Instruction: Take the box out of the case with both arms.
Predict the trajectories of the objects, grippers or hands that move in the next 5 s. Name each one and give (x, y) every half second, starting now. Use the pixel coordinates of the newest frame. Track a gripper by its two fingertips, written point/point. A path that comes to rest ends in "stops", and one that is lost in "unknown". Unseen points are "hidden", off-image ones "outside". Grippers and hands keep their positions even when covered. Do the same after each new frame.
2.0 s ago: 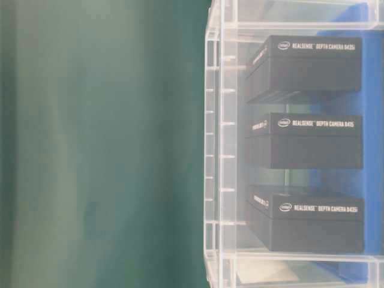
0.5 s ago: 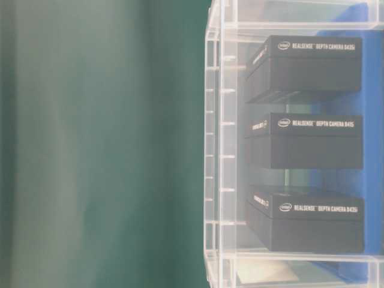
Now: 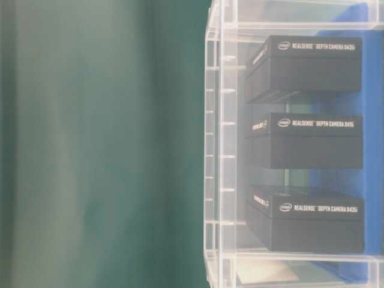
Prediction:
left gripper: outside outside outside outside outside outside outside (137, 287)/(139, 287) (150, 232)/(154, 274) (157, 184)/(163, 239) (160, 172)/(165, 227)
right gripper: outside outside outside outside outside outside outside (166, 21)/(172, 0) (175, 74)/(183, 29) (181, 99)/(189, 48) (184, 102)/(192, 52)

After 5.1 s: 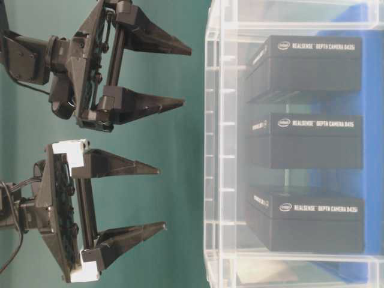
left gripper: (160, 172)/(166, 226) (163, 174)/(169, 228) (163, 174)/(169, 228) (163, 174)/(169, 228) (182, 178)/(185, 232) (200, 183)/(202, 237) (238, 183)/(239, 239) (261, 182)/(262, 239) (266, 182)/(267, 239) (266, 184)/(267, 239) (266, 189)/(267, 240)
right gripper: (185, 103)/(192, 52) (185, 103)/(193, 52) (185, 103)/(193, 52) (185, 103)/(193, 52) (196, 104)/(202, 54) (206, 106)/(211, 55) (237, 106)/(241, 54) (256, 103)/(260, 54) (259, 105)/(264, 57) (259, 106)/(265, 58) (263, 97)/(267, 50)

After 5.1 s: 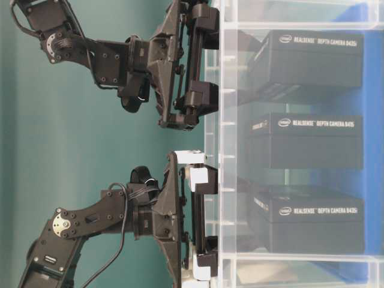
black RealSense D435i box: (307, 66) (293, 65) (227, 62) (158, 76) (103, 64) (84, 62) (83, 61) (85, 62) (84, 61) (75, 56) (67, 50)
black RealSense D435i box: (306, 221) (294, 217) (234, 198) (135, 213) (80, 207) (67, 205) (67, 205) (68, 205) (67, 205) (62, 206) (58, 206)
left gripper: (266, 190)/(267, 241) (256, 187)/(256, 237) (203, 170)/(205, 218) (112, 184)/(106, 237) (60, 180)/(52, 237) (48, 177)/(36, 237) (48, 177)/(36, 237) (49, 177)/(37, 237) (46, 176)/(34, 237) (34, 172)/(22, 243) (22, 169)/(10, 248)
right gripper: (264, 95)/(267, 49) (251, 95)/(255, 48) (186, 94)/(195, 46) (119, 104)/(127, 53) (72, 93)/(70, 38) (57, 93)/(51, 36) (55, 92)/(50, 35) (57, 94)/(52, 37) (55, 92)/(48, 34) (42, 86)/(31, 22) (29, 80)/(14, 10)

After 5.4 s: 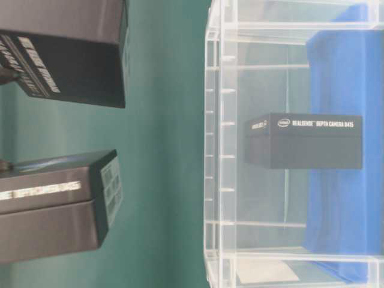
black RealSense D435i box: (60, 45) (54, 42) (51, 41) (52, 42) (56, 44) (67, 39) (170, 37) (298, 41) (333, 39) (366, 37) (368, 40)
black RealSense D435i box: (54, 207) (49, 225) (47, 236) (47, 236) (49, 236) (53, 237) (142, 245) (269, 253) (318, 256) (365, 258) (370, 257)
left gripper: (12, 166)/(0, 252) outside outside outside outside outside outside (203, 219)/(196, 287) (296, 234)/(293, 287) (383, 248)/(383, 287) (383, 247)/(383, 287)
right gripper: (19, 74)/(0, 0) outside outside outside outside outside (99, 48)/(102, 0) (243, 48)/(252, 0) (316, 36)/(320, 0) (383, 26)/(383, 0) (383, 32)/(383, 0)

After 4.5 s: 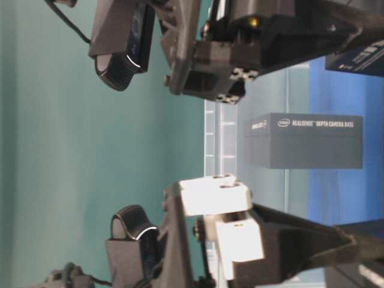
black RealSense D435i box: (365, 258) (370, 257) (369, 253) stops
left gripper: (383, 247)/(383, 287) (383, 248)/(383, 287) (369, 235)/(371, 287) (272, 233)/(275, 287) (90, 205)/(81, 287) (30, 211)/(19, 287) outside outside outside outside outside
right gripper: (383, 25)/(383, 0) (383, 32)/(383, 0) (372, 36)/(374, 0) (286, 53)/(294, 0) (108, 62)/(110, 0) (39, 66)/(37, 0) outside outside outside outside outside

